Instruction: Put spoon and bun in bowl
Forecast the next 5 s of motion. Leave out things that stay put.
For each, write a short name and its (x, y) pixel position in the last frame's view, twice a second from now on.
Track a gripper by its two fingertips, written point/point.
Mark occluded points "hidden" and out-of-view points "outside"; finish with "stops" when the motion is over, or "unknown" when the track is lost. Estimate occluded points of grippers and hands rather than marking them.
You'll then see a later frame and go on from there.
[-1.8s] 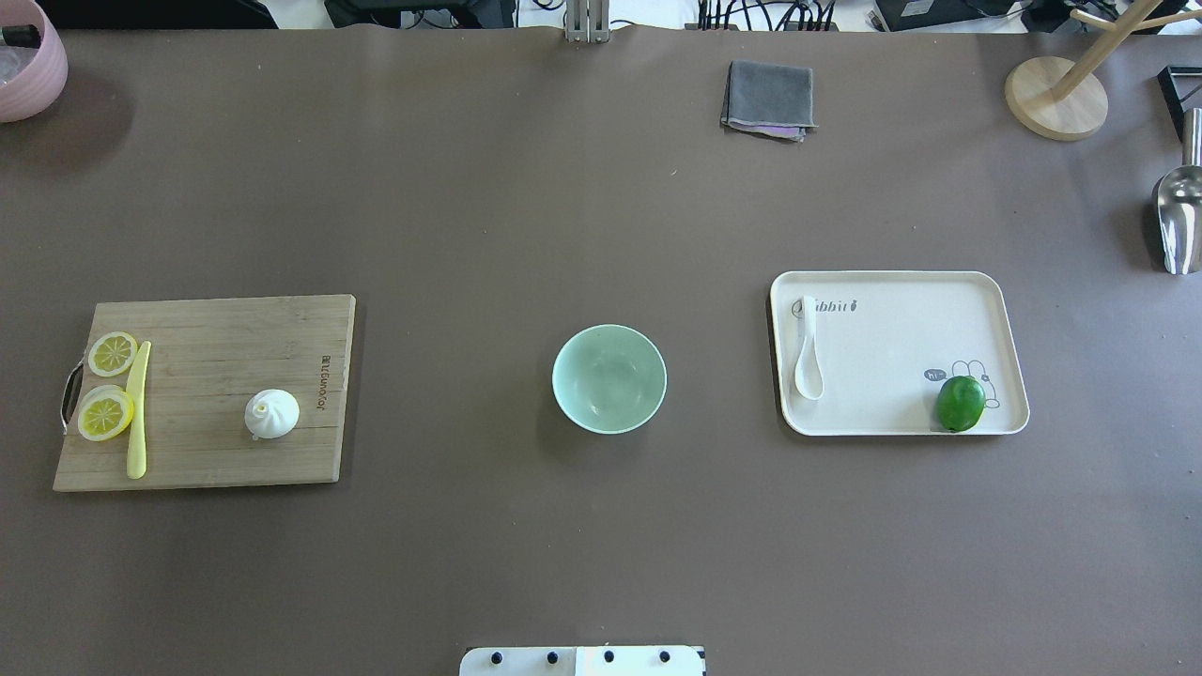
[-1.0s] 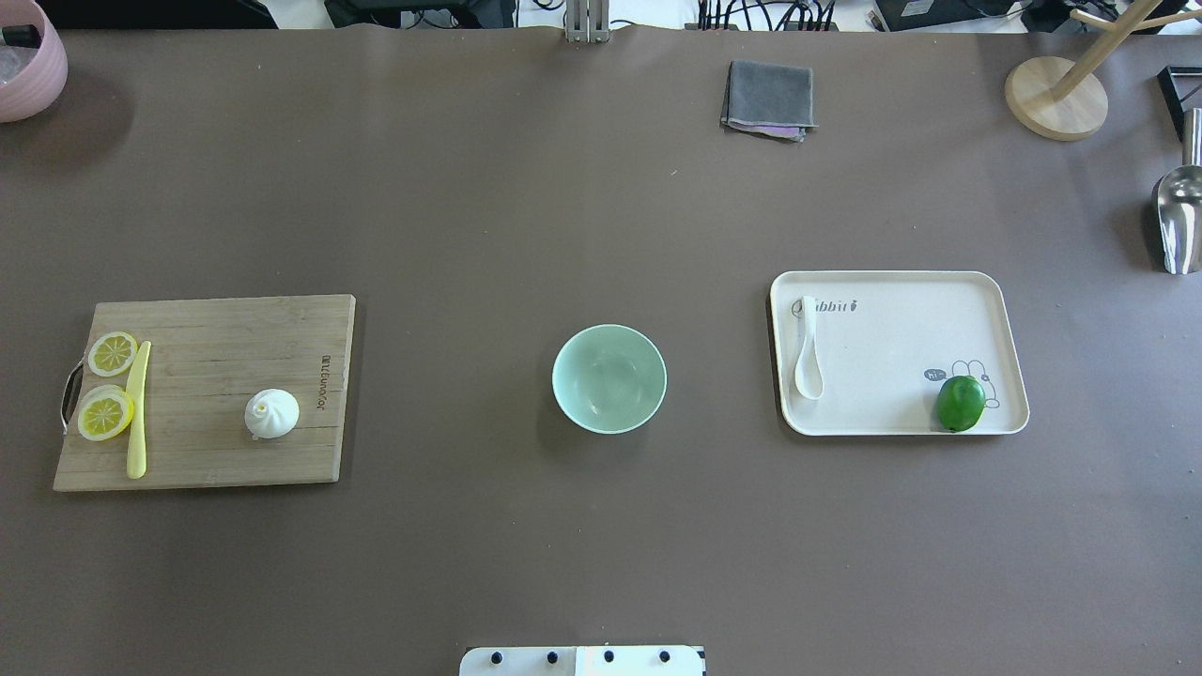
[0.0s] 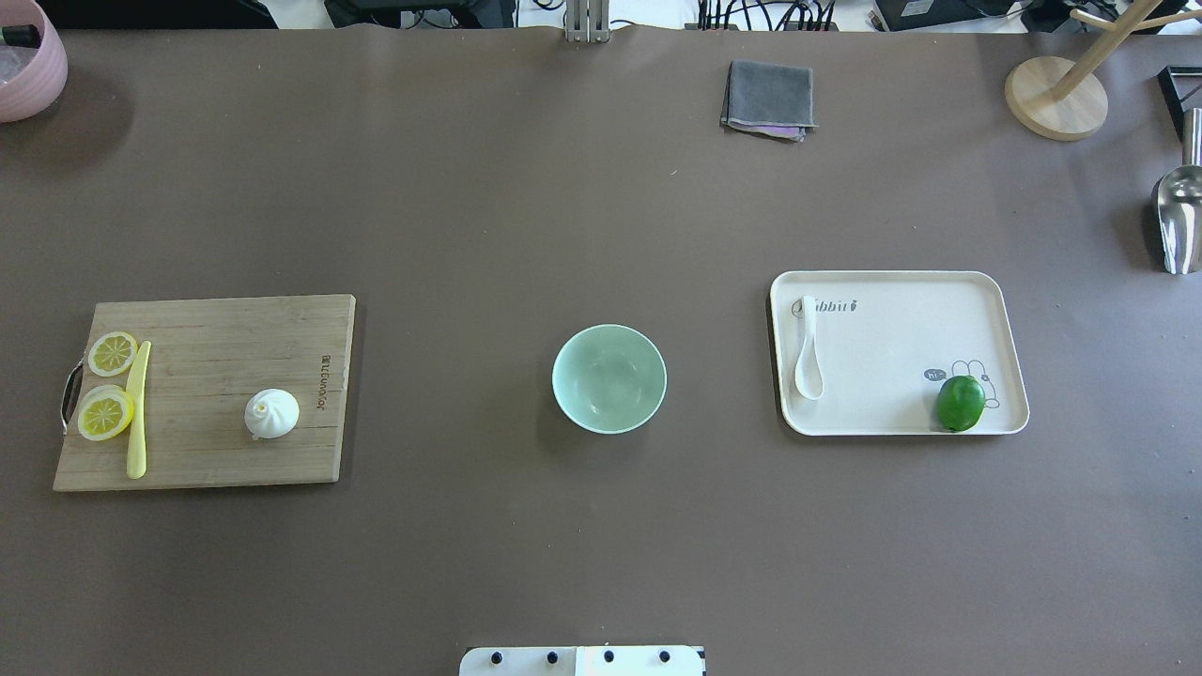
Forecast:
white ceramic spoon: (808, 351) (808, 351) (808, 351) (808, 351) (808, 351) (808, 351) (808, 351) (813, 352) (817, 356) (814, 339) (781, 310)
robot's left gripper: outside outside outside (58, 149)/(126, 151) (89, 160)/(154, 167) (88, 162)/(154, 170) (87, 163)/(153, 172) (87, 164)/(153, 173) (87, 165)/(153, 173) (90, 162)/(156, 170) (153, 190)/(216, 196)
robot's right gripper: outside outside outside (1086, 217)/(1157, 211) (916, 250)/(990, 253) (832, 293)/(901, 301) (807, 312)/(862, 317) (795, 324)/(848, 327) (810, 334)/(826, 335) (809, 316)/(815, 316) (781, 278)/(787, 279)

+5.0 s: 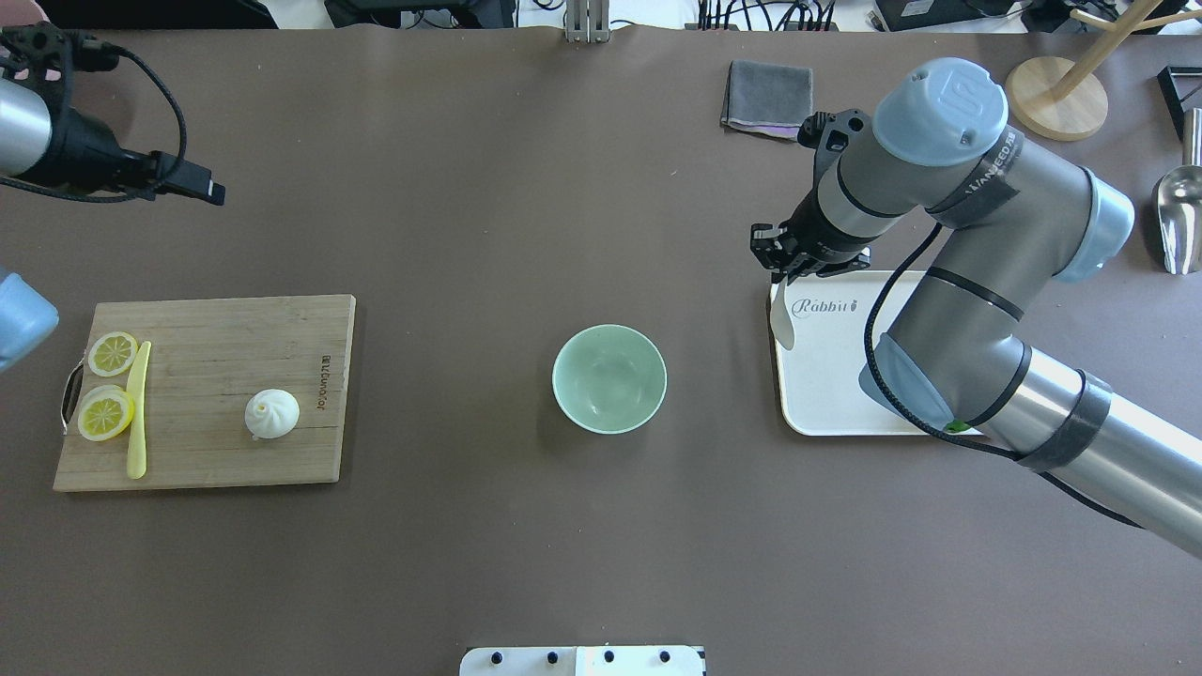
white ceramic spoon: (781, 310) (729, 308) (693, 320) (659, 334) (627, 346) (608, 351) (598, 356) stops
white steamed bun: (272, 413) (272, 413) (273, 414) (274, 414) (274, 414) (272, 404) (271, 396) (328, 372) (482, 330) (579, 358) (605, 367)
robot's left gripper: (153, 190)/(216, 196) (191, 300)/(253, 315) (232, 363)/(294, 379) (249, 387)/(304, 403) (270, 399)/(286, 405) (273, 390)/(283, 393) (274, 378)/(281, 380) (341, 341)/(348, 343) (496, 307)/(504, 307) (591, 351)/(599, 351) (605, 354)/(613, 355)
robot's right gripper: (781, 278)/(787, 279) (728, 268)/(735, 270) (683, 289)/(690, 290) (649, 309)/(655, 310) (623, 305)/(629, 307) (612, 306)/(618, 307) (585, 307)/(617, 312) (584, 283)/(658, 296) (687, 256)/(762, 263) (764, 251)/(839, 254) (782, 259)/(858, 262)

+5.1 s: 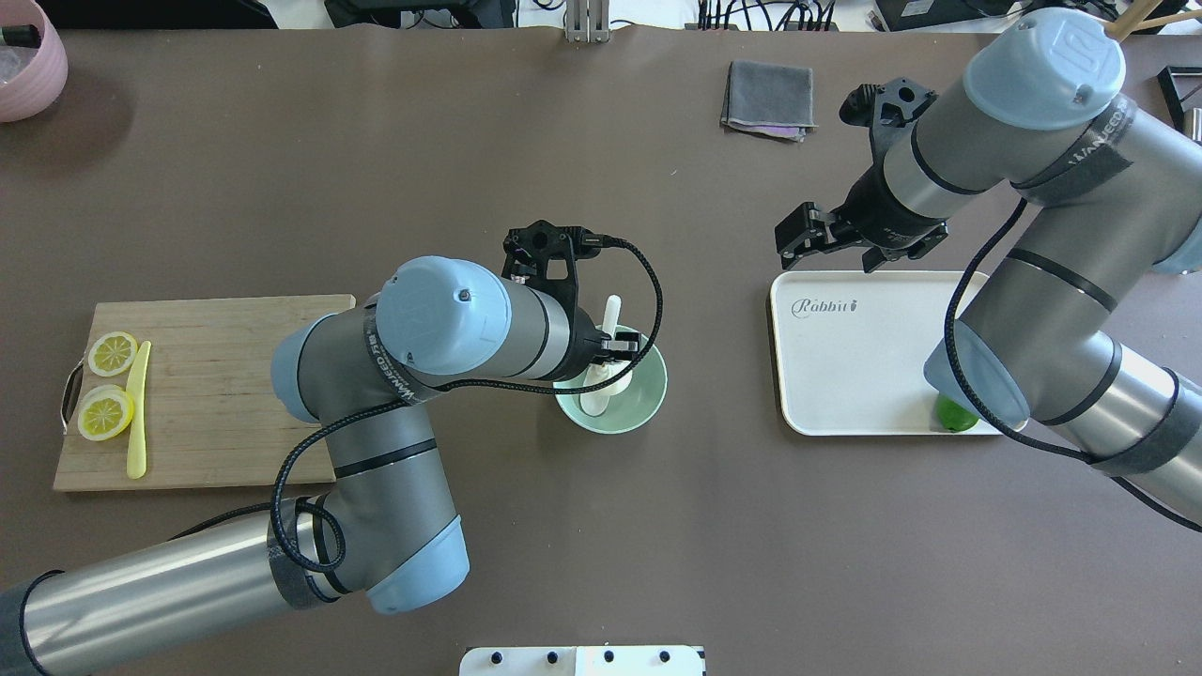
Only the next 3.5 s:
white steamed bun: (612, 370) (635, 384) stops
robot's left gripper: (605, 350)/(614, 351) (574, 333)/(637, 336) (431, 272)/(499, 287) (202, 232)/(270, 253) outside outside outside outside
robot's right gripper: (785, 262)/(861, 263) (787, 264)/(862, 266) (857, 270)/(931, 266) (1009, 259)/(1082, 246) (1138, 259)/outside outside outside outside

